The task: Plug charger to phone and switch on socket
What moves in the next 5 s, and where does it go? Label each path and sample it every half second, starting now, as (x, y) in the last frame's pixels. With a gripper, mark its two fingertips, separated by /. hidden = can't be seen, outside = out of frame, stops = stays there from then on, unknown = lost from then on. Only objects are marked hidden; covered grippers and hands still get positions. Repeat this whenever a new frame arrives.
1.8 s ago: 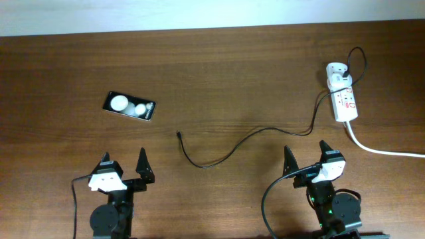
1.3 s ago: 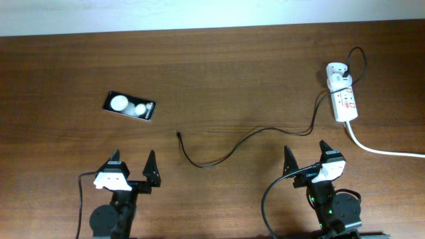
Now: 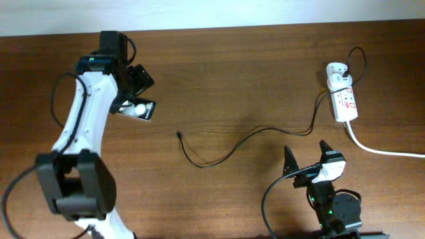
black smartphone: (129, 106) (129, 106) (128, 106) (127, 107) (150, 112) (201, 120) (208, 123) (205, 124) (201, 126) stops
robot's left gripper: (120, 105)/(145, 85) (124, 119)/(141, 98) (124, 120)/(135, 96) (124, 118)/(132, 101) (127, 115)/(138, 99) (196, 119)/(215, 110) (211, 127)/(231, 123) (192, 126)/(212, 119) (194, 131)/(214, 121) (190, 135)/(209, 125) (194, 132)/(212, 121)
robot's right gripper: (287, 146)/(320, 142) (287, 146)/(320, 142) (287, 146)/(320, 142) (287, 146)/(320, 142) (287, 146)/(320, 142) (287, 146)/(320, 142) (287, 146)/(320, 142) (287, 146)/(320, 142) (287, 146)/(320, 142) (271, 156)/(290, 149) (223, 165)/(241, 155)

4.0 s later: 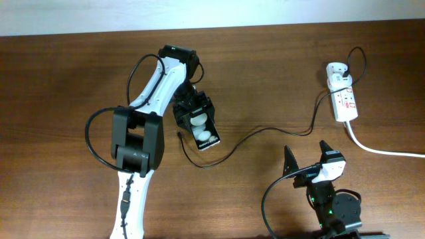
black smartphone: (201, 126) (201, 126) (200, 125) (201, 123) (219, 121) (252, 128) (239, 122) (231, 110) (215, 103) (208, 100) (207, 99)
robot's left gripper: (194, 131)/(214, 121) (190, 135)/(209, 125) (194, 132)/(212, 121) (195, 129)/(213, 117) (178, 115)/(204, 99) (180, 119)/(212, 113) (192, 138)/(217, 136) (194, 107)/(210, 103) (211, 103)/(221, 98) (211, 96)/(216, 86) (211, 95)/(212, 92)
robot's right gripper: (287, 146)/(320, 142) (271, 156)/(290, 149) (223, 165)/(241, 155) (202, 129)/(210, 131) (225, 125)/(225, 125) (261, 132)/(261, 132) (248, 136)/(248, 136) (243, 107)/(243, 108) (221, 111)/(221, 111) (217, 108)/(217, 108) (216, 106)/(216, 106)

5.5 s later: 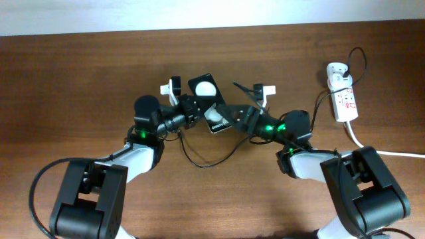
black smartphone: (210, 103) (204, 118) (209, 102) (209, 100) (192, 95) (163, 88) (152, 86) (170, 89) (187, 92) (198, 95) (198, 94)
black charger cable: (280, 130) (280, 130) (280, 130) (280, 130) (280, 130) (280, 130) (282, 131) (286, 134) (291, 136) stops
robot's left gripper: (214, 99)/(214, 99) (207, 114)/(208, 113) (213, 99)/(213, 98) (213, 98)/(213, 98) (211, 94)/(211, 94) (150, 82)/(150, 82) (150, 84)/(150, 83) (174, 102)/(174, 102) (200, 96)/(200, 96) (203, 92)/(203, 92) (203, 92)/(203, 91)
robot's right gripper: (217, 108)/(220, 109) (227, 134)/(237, 139) (241, 155)/(265, 153) (241, 155)/(266, 152) (237, 159)/(261, 153) (177, 157)/(192, 139) (185, 145)/(186, 144) (215, 146)/(215, 146) (218, 150)/(218, 150) (218, 142)/(218, 142) (215, 138)/(215, 138)

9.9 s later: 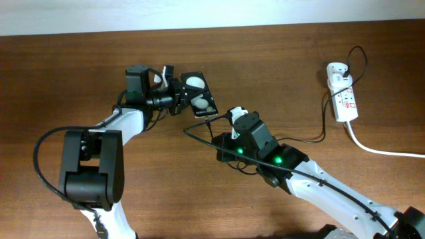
black smartphone: (199, 95) (199, 94) (199, 94) (199, 94) (199, 94) (200, 94) (201, 94) (206, 94) (212, 102) (213, 106) (212, 106)
robot's left gripper: (202, 91)/(202, 91) (202, 91)/(202, 91) (202, 91)/(202, 91) (202, 91)/(202, 91) (202, 91)/(202, 91) (203, 91)/(203, 91) (204, 91)/(204, 91) (209, 90)/(209, 90) (221, 98)/(221, 98) (216, 103)/(216, 103) (215, 103)/(215, 102)
robot's right gripper: (214, 141)/(214, 141) (215, 140)/(215, 140) (216, 139)/(216, 139) (215, 139)/(215, 139) (215, 139)/(215, 139) (215, 140)/(216, 140) (216, 138)/(216, 138) (218, 136)/(218, 136) (235, 137)/(266, 133) (219, 146)/(233, 141) (214, 141)/(221, 138)

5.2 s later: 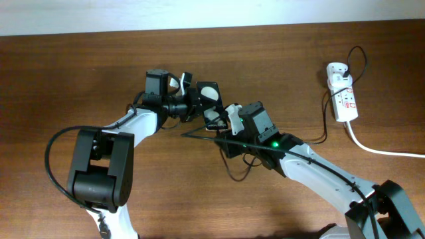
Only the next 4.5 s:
black smartphone: (212, 106) (210, 106) (209, 107) (204, 112) (200, 118) (195, 123) stops
robot's left gripper: (215, 103)/(215, 103) (214, 104)/(214, 104) (213, 104)/(213, 104) (201, 116)/(203, 115) (181, 131)/(199, 114) (144, 96)/(173, 93) stops
robot's right gripper: (215, 140)/(219, 138) (217, 139)/(217, 139) (218, 151)/(233, 147) (232, 153)/(258, 144) (235, 158)/(261, 150) (317, 115)/(345, 130) (350, 76)/(350, 76) (351, 86)/(351, 86) (348, 88)/(348, 88) (349, 104)/(349, 104)

